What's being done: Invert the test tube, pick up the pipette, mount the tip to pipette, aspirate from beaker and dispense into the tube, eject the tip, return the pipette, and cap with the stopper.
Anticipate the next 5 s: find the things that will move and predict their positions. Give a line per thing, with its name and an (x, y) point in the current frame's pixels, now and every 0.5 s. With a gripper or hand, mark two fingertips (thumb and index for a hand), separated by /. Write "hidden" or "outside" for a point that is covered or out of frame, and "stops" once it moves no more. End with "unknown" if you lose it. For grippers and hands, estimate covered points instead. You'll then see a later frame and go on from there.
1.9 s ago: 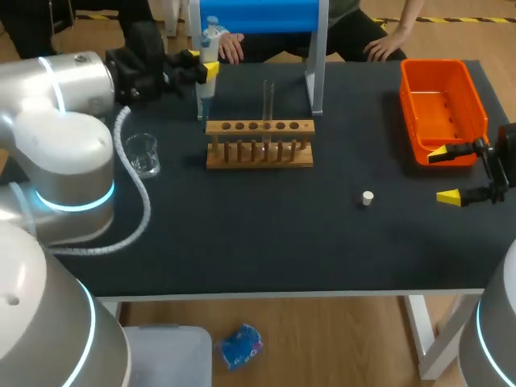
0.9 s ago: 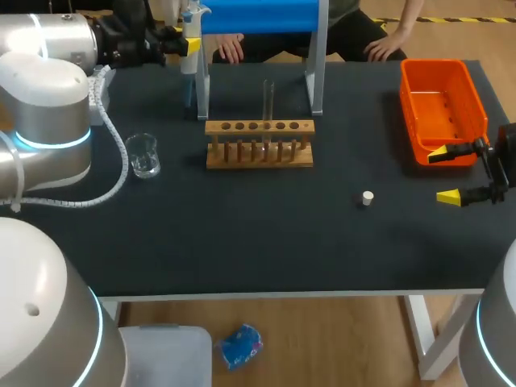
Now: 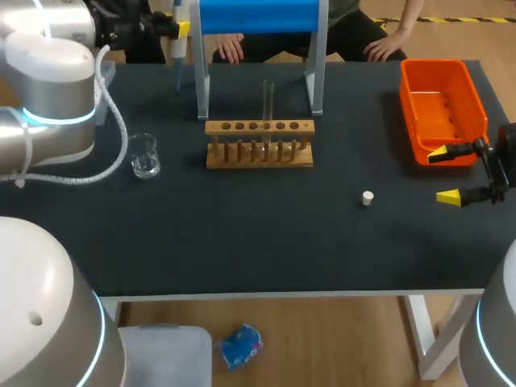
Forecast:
white and blue pipette: (181, 25) (200, 10) (208, 12) (214, 18) (216, 18) (217, 15) (219, 11) (219, 9) (219, 11) (217, 21) (217, 23)
human hand on the right: (364, 52)/(369, 60) (364, 52)/(369, 60) (360, 54)/(365, 62) (369, 51)/(375, 60) (352, 59)/(357, 63) (329, 54)/(330, 61) outside (268, 55)/(266, 63) outside outside outside
robot's left gripper: (181, 19)/(188, 24) (202, 3)/(210, 7) (208, 9)/(217, 12) (212, 12)/(221, 14) (212, 15)/(221, 16) (213, 13)/(223, 15) (214, 17)/(223, 19) (214, 22)/(224, 24) (208, 24)/(229, 26) (203, 14)/(238, 20) (201, 18)/(232, 32)

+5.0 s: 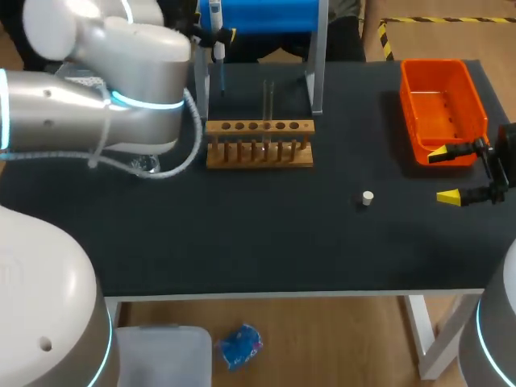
robot's left gripper: (201, 18)/(232, 32) (208, 41)/(228, 66) (206, 66)/(222, 90) (225, 65)/(240, 89) stops
robot's right gripper: (433, 196)/(425, 162) (433, 196)/(424, 162) (433, 196)/(424, 162) (433, 196)/(424, 162) (430, 195)/(423, 161) (406, 197)/(406, 164) (386, 206)/(390, 181) (379, 210)/(382, 193) (370, 205)/(373, 189) (365, 204)/(368, 189) (362, 202)/(364, 189)

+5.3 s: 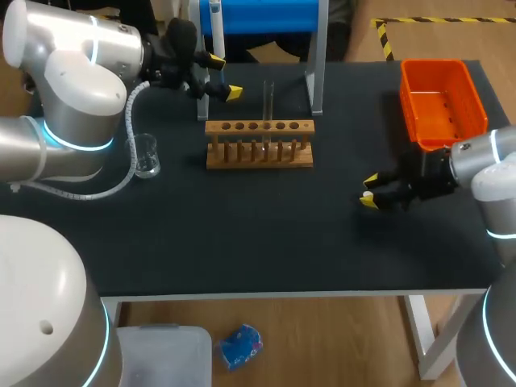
small white stopper: (368, 198) (368, 198) (368, 196) (367, 178) (356, 131) (334, 80) (296, 65) (287, 65) (284, 67) (279, 70) (273, 72)
human hand on the left: outside (279, 35)/(268, 46) (283, 36)/(273, 48) (278, 35)/(268, 45) outside outside outside (291, 36)/(285, 50) outside outside outside
robot's right gripper: (360, 202)/(362, 188) (360, 201)/(362, 189) (363, 197)/(364, 192) (363, 186)/(364, 180) (357, 134)/(358, 128) (331, 78)/(331, 71) (289, 66)/(289, 59) (281, 66)/(281, 59) (278, 67)/(278, 61) (275, 72)/(275, 66) (266, 75)/(266, 68)

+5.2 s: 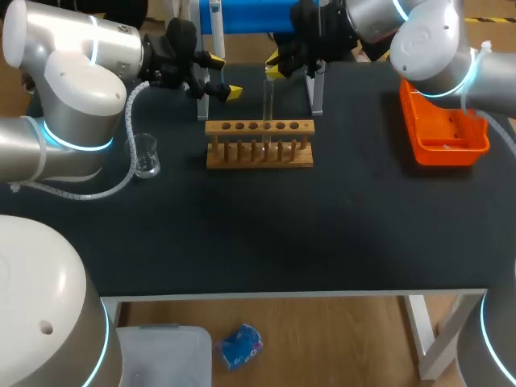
robot's right gripper: (266, 75)/(266, 69) (265, 80)/(265, 74) (266, 82)/(266, 76) (266, 75)/(266, 69) (264, 80)/(264, 74) (265, 83)/(265, 78) (265, 87)/(266, 82) (265, 85)/(267, 60) (264, 72)/(268, 47) (267, 63)/(267, 60) (260, 64)/(260, 64)

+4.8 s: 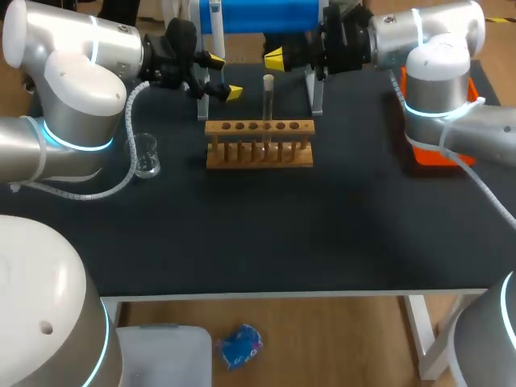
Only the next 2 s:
robot's right gripper: (262, 62)/(262, 62) (260, 68)/(260, 68) (259, 76)/(259, 76) (261, 77)/(261, 77) (263, 77)/(263, 72)

